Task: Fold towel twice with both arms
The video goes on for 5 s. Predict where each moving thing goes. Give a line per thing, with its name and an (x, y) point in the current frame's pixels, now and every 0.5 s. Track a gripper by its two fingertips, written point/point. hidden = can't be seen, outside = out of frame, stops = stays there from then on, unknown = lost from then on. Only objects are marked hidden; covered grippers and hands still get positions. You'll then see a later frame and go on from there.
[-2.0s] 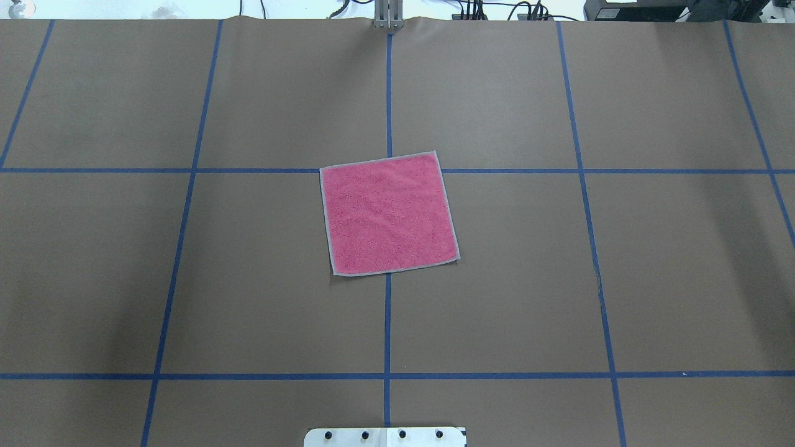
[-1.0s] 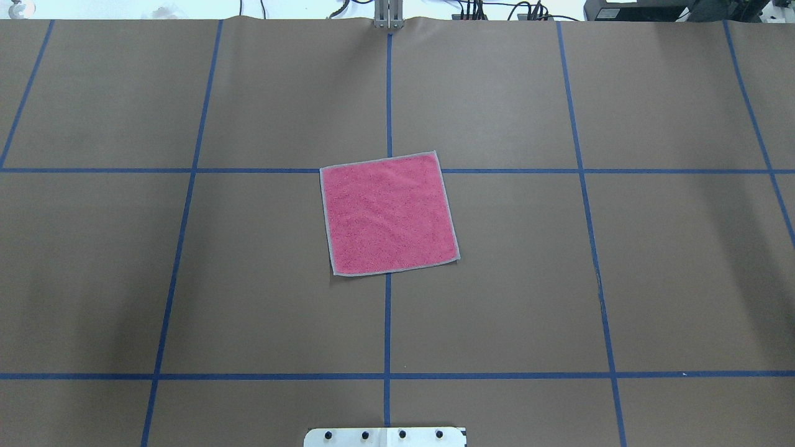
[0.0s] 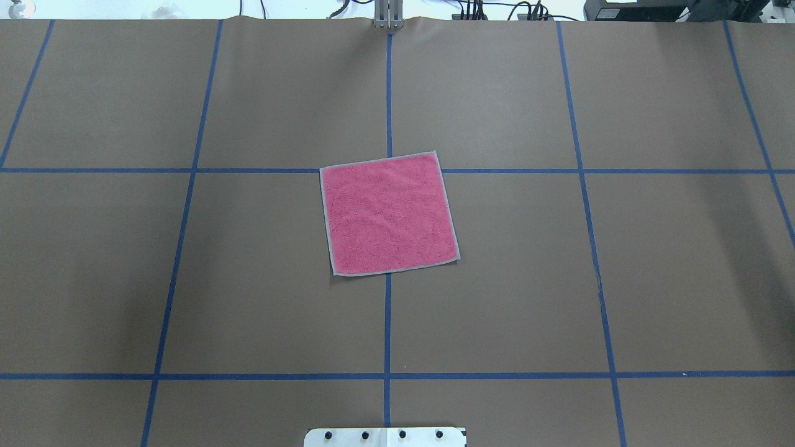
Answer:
robot's left gripper: outside outside (50, 133)/(90, 130) (164, 171)/(206, 158) (244, 219)/(285, 198) (292, 244)/(331, 218) (319, 251)/(353, 223) (329, 257)/(354, 238) (333, 267)/(354, 251) (329, 276)/(350, 261) (337, 276)/(345, 270)
robot's right gripper: outside outside (724, 140)/(770, 144) (654, 140)/(699, 152) (601, 144)/(645, 162) (542, 163)/(582, 188) (504, 176)/(541, 204) (494, 174)/(532, 203) stops

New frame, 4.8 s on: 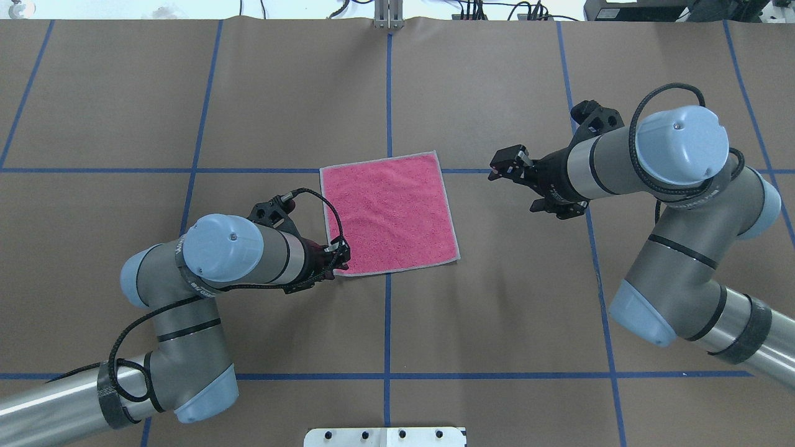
robot's right gripper: (493, 176)/(531, 205) (492, 177)/(531, 205) (492, 177)/(530, 205) (485, 186)/(523, 214) (467, 223)/(502, 248) (448, 243)/(472, 263) (447, 248)/(468, 265) (448, 249)/(464, 261) (451, 248)/(463, 258) stops

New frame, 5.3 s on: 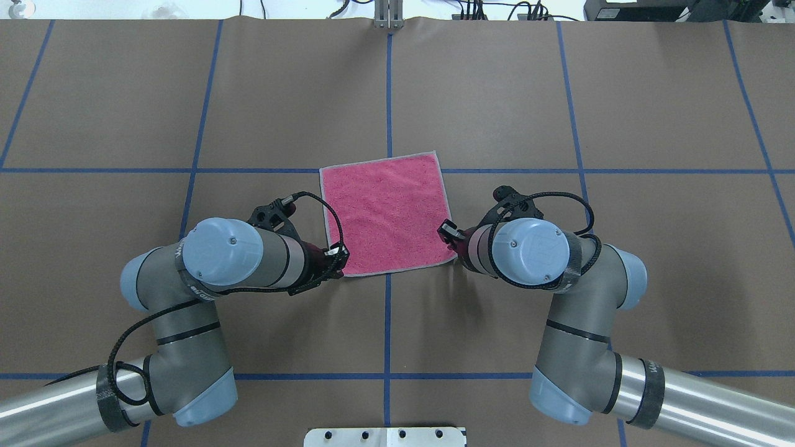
robot's left gripper: (341, 274)/(341, 274) (341, 274)/(341, 274) (341, 274)/(341, 274) (341, 274)/(341, 274) (342, 273)/(343, 273) (342, 270)/(343, 269) (338, 265)/(338, 264) (333, 256)/(334, 256) (327, 241)/(327, 241) (332, 226)/(332, 226) (333, 213)/(333, 213)
robot's right gripper: (451, 244)/(463, 253) (450, 244)/(459, 251) (450, 244)/(459, 251) (451, 245)/(457, 250) (452, 246)/(452, 246) (451, 243)/(451, 243) (449, 251)/(449, 252) (449, 256)/(450, 256) (454, 244)/(454, 244) (456, 229)/(456, 230) (458, 216)/(458, 216)

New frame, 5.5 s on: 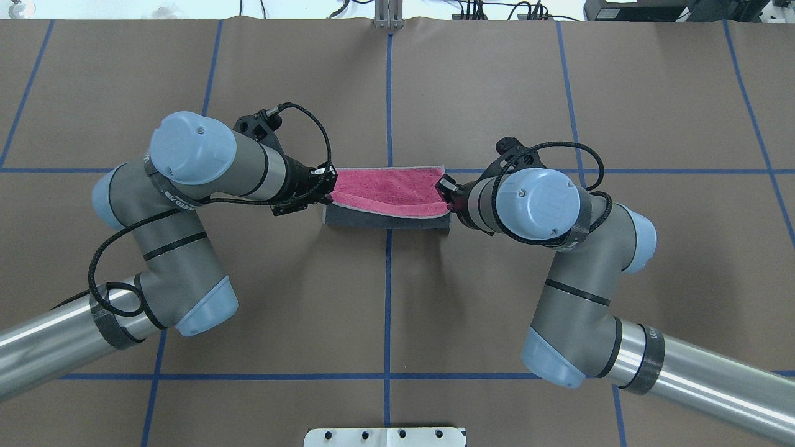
robot's left gripper: (330, 199)/(330, 199) (328, 188)/(329, 188) (327, 183)/(328, 182) (326, 180)/(326, 180) (325, 178)/(325, 177) (327, 177)/(327, 177) (321, 170)/(332, 162) (308, 148)/(328, 134) (306, 143)/(328, 128) (304, 152)/(340, 132) (298, 168)/(336, 149)
robot's right gripper: (452, 206)/(453, 206) (454, 202)/(454, 202) (447, 194)/(447, 194) (449, 192)/(449, 192) (448, 190)/(449, 191) (445, 189)/(445, 189) (450, 182)/(450, 182) (451, 161)/(457, 165) (440, 132)/(470, 156) (457, 115)/(496, 138) (529, 99)/(573, 110)

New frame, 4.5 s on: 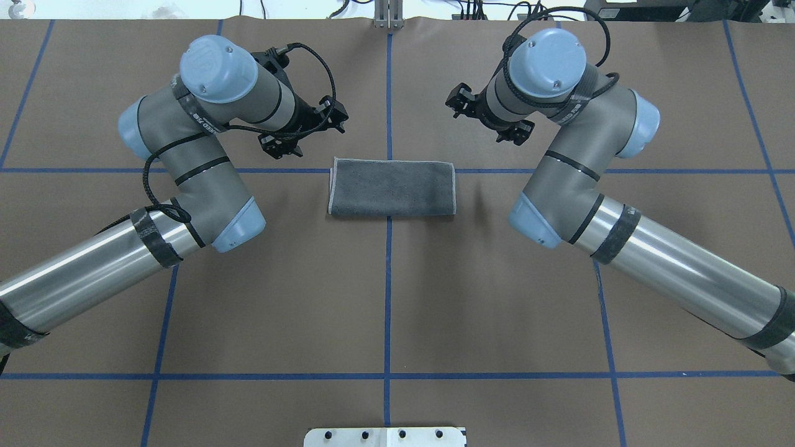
robot's left gripper: (304, 152)/(340, 132) (298, 168)/(336, 149) (302, 195)/(339, 176) (310, 202)/(346, 180) (315, 206)/(348, 184) (324, 215)/(353, 196) (328, 217)/(355, 199) (327, 217)/(353, 201) (333, 215)/(348, 205) stops
robot's right gripper: (457, 115)/(496, 138) (529, 99)/(573, 110) (632, 86)/(678, 86) (728, 87)/(774, 78) (761, 104)/outside stops

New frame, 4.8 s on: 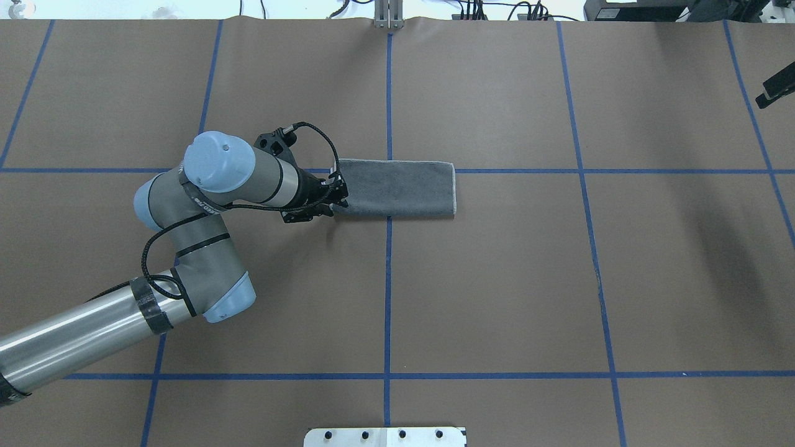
pink and grey towel: (393, 189) (393, 189) (393, 189) (393, 189) (393, 189) (393, 189) (393, 189) (385, 191) (366, 195) (349, 198) (349, 199)
robot's left gripper: (333, 213)/(347, 204) (334, 212)/(346, 204) (334, 211)/(345, 204) (334, 210)/(344, 203) (336, 208)/(344, 203) (337, 207)/(342, 204) (339, 205)/(342, 204) (342, 202)/(343, 202) (319, 203)/(320, 202) (289, 211)/(290, 211) (294, 210)/(295, 210)

